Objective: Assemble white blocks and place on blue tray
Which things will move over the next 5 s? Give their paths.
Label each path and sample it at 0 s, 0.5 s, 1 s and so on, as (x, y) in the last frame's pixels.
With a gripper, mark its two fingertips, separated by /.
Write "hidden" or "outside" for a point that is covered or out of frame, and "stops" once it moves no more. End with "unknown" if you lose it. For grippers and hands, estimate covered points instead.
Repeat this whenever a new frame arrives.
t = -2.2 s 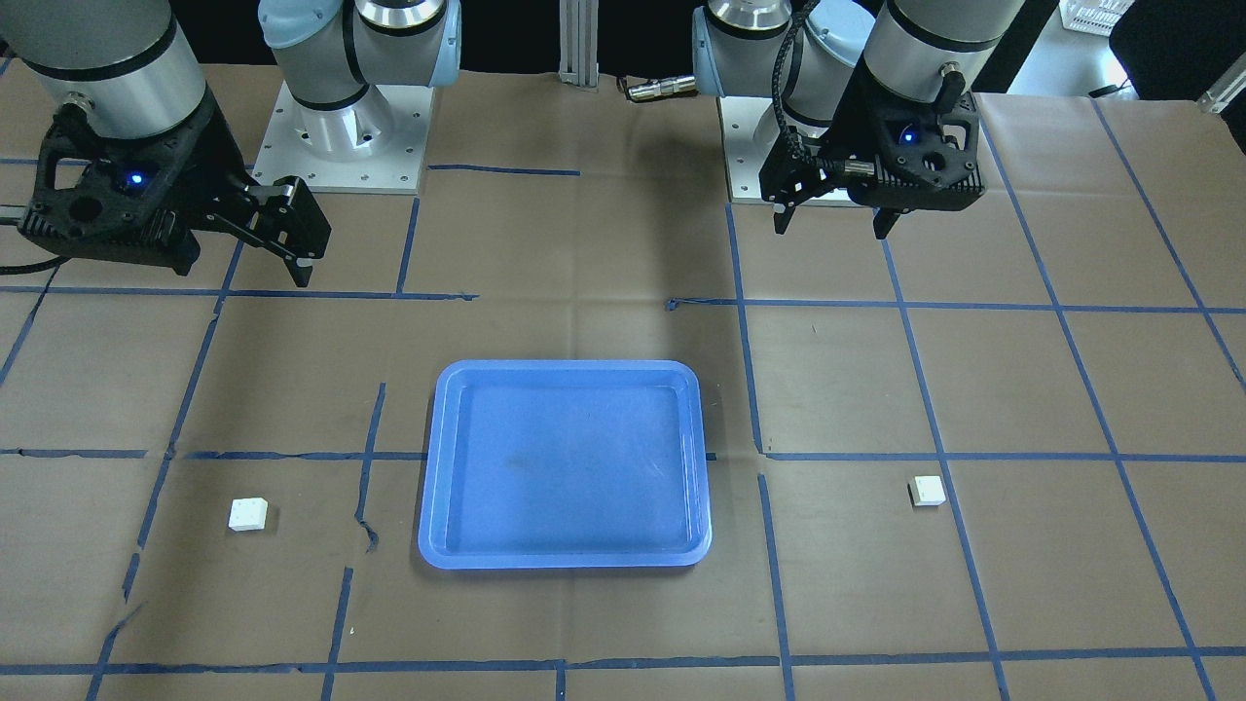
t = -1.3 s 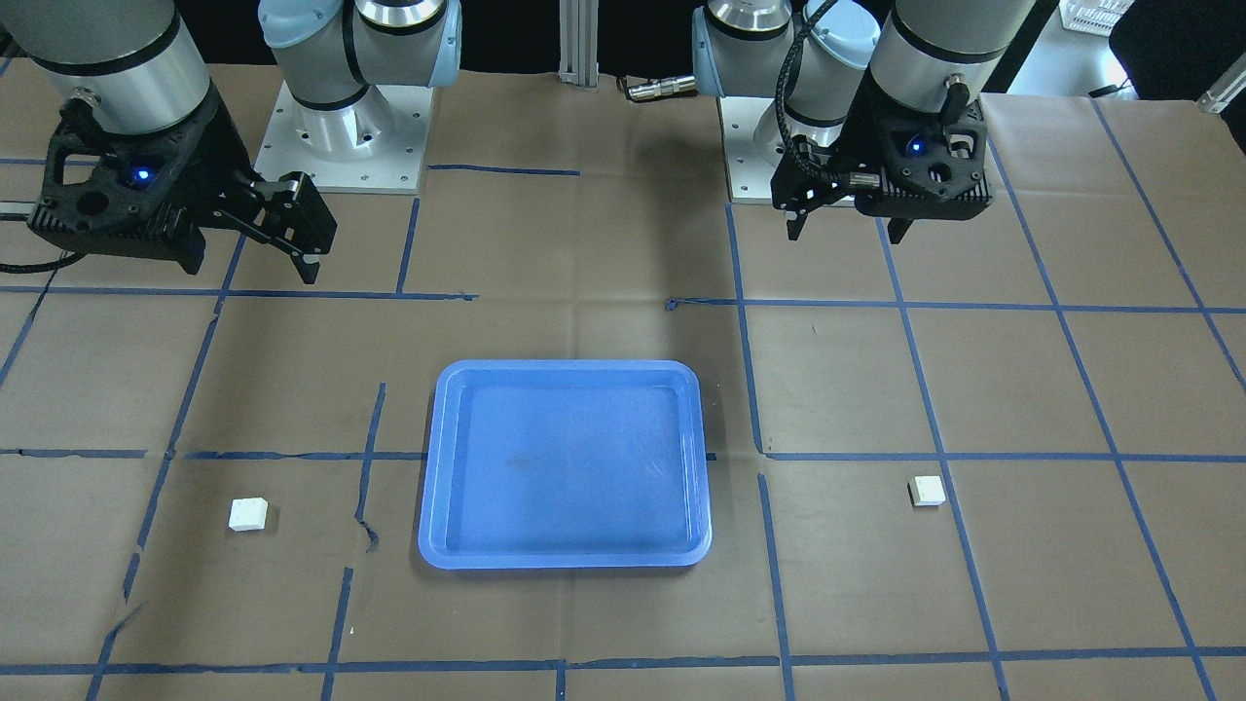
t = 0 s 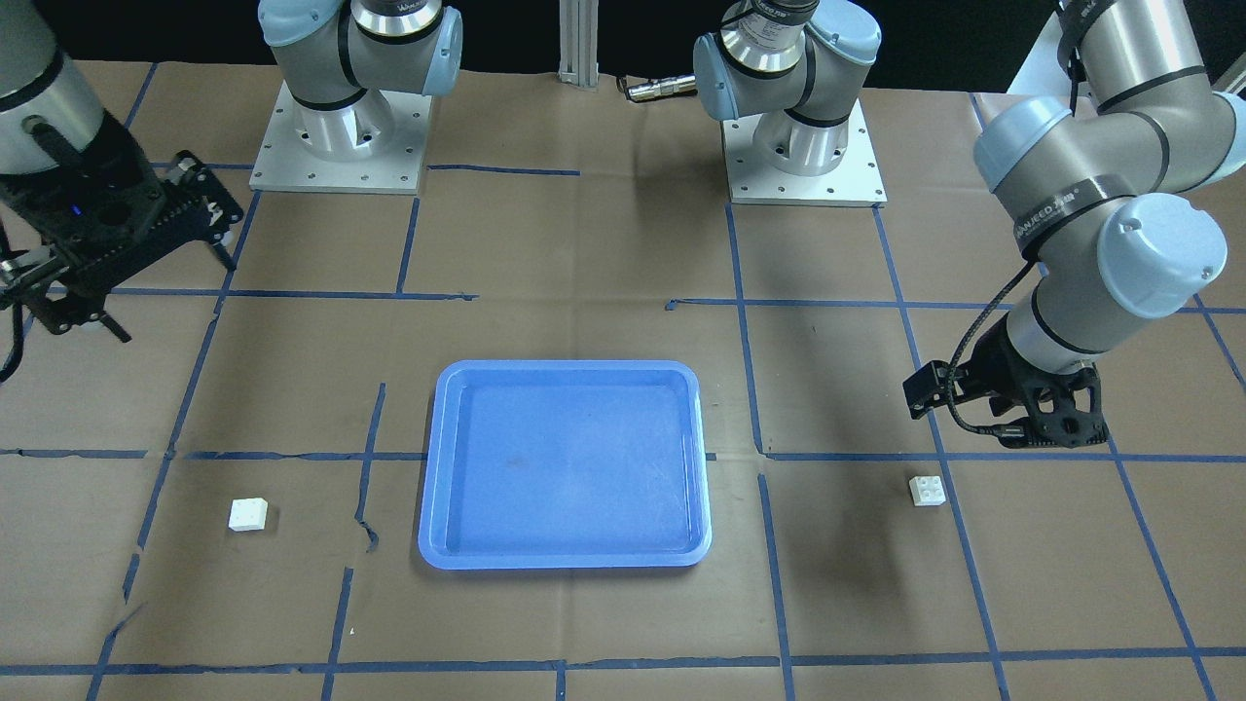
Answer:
small white block: (247, 514) (247, 514) (247, 514) (247, 514) (247, 514) (247, 514) (244, 516) (239, 520) (230, 521) (236, 509) (285, 482)
small white block: (927, 491) (927, 491) (927, 491) (900, 490) (861, 489) (821, 487) (751, 470) (665, 445) (605, 430) stops
robot's left gripper: (986, 409)/(913, 411) (976, 461)/(909, 460) (959, 482)/(898, 481) (941, 486)/(909, 486) (942, 489)/(916, 489) (876, 488)/(848, 479) (729, 466)/(711, 445) (631, 438)/(626, 414) (608, 440)/(605, 416) (604, 445)/(601, 421) (603, 454)/(598, 412)
robot's right gripper: (231, 270)/(134, 331) (121, 340)/(63, 430) (135, 429)/(98, 518) (191, 477)/(169, 560) (229, 475)/(217, 550) (247, 475)/(236, 547) (250, 486)/(241, 542) (248, 506)/(243, 534) (227, 510)/(219, 539) (242, 496)/(232, 526) (291, 468)/(283, 497)

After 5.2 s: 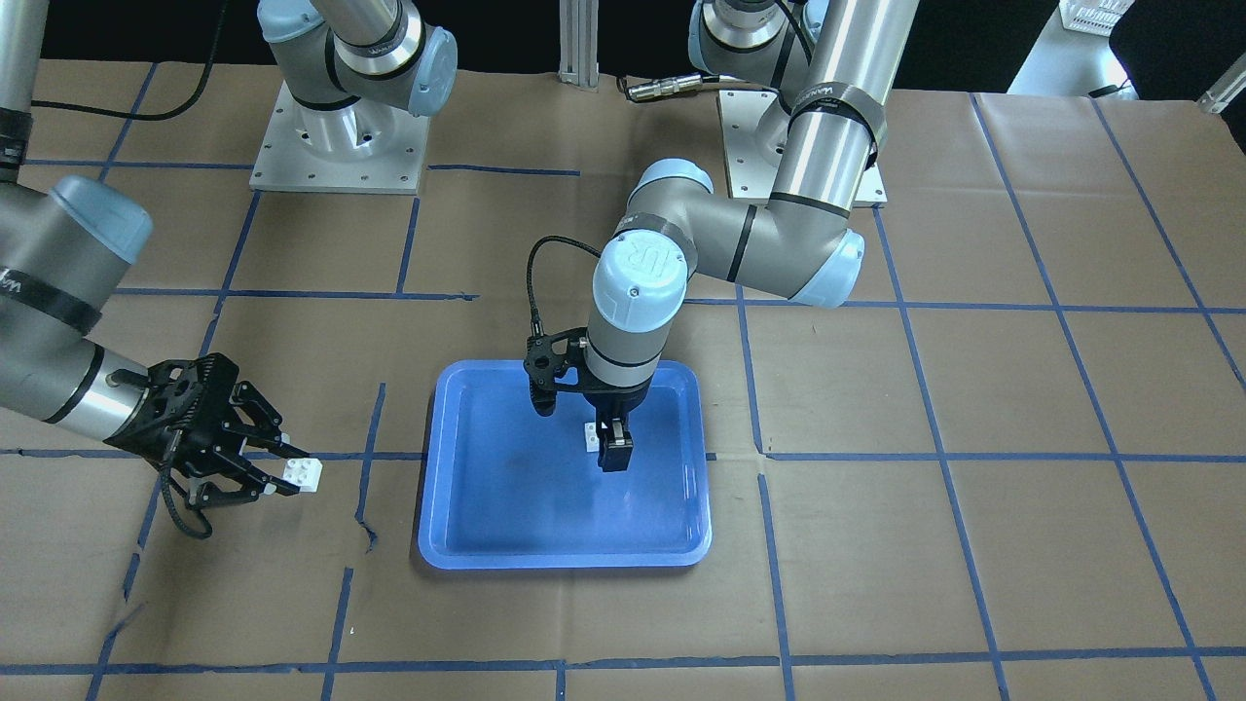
small white block: (302, 473) (386, 462) (450, 456) (502, 454) (555, 452) (561, 447) (568, 442) (573, 438) stops
robot's left gripper: (604, 458)/(597, 401) (639, 439)/(614, 376) (723, 375)/(655, 327) (773, 316)/(680, 286) (802, 280)/(707, 256) (813, 258)/(716, 240) (822, 246)/(726, 236) (826, 243)/(729, 233) stops
robot's right gripper: (307, 460)/(299, 488) (378, 445)/(370, 472) (482, 440)/(474, 465) (539, 440)/(532, 464) (556, 440)/(550, 464) (566, 435)/(561, 458) (570, 430)/(565, 453) stops

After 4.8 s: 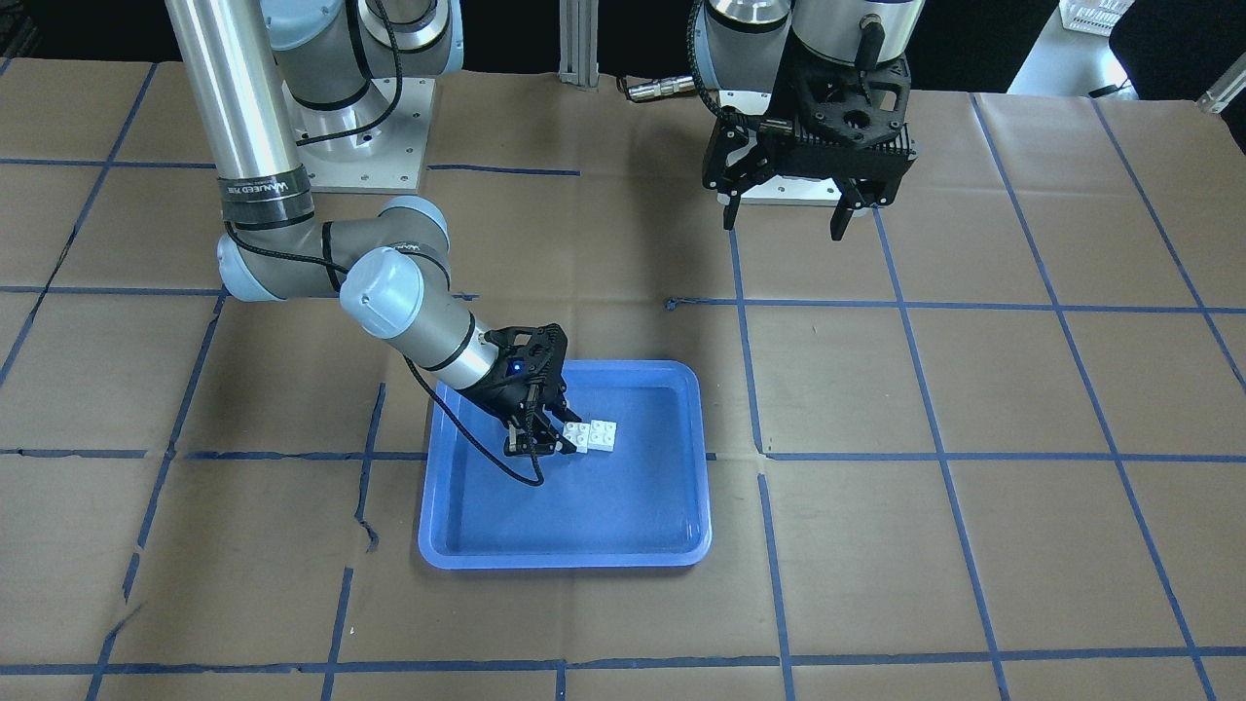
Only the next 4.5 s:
robot's right gripper: (576, 425)/(572, 449) (577, 423)/(572, 447) (576, 419)/(572, 442) (577, 420)/(573, 443) (578, 417)/(573, 446) (579, 413)/(572, 450) (570, 417)/(553, 480) (526, 400)/(478, 460) (458, 370)/(379, 394) (384, 277)/(294, 277)

